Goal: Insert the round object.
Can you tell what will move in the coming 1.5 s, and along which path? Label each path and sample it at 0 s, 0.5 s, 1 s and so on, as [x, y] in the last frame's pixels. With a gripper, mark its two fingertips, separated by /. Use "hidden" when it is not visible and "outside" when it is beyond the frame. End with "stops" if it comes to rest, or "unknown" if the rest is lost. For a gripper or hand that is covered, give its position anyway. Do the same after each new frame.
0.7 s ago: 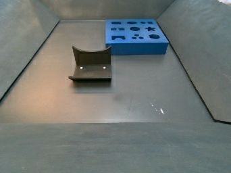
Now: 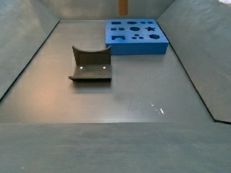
brown round peg: [123, 3] [132, 13] [136, 17] [135, 20]
robot gripper: outside [126, 7]/[139, 7] [130, 10]/[143, 10] [129, 14]/[142, 14]

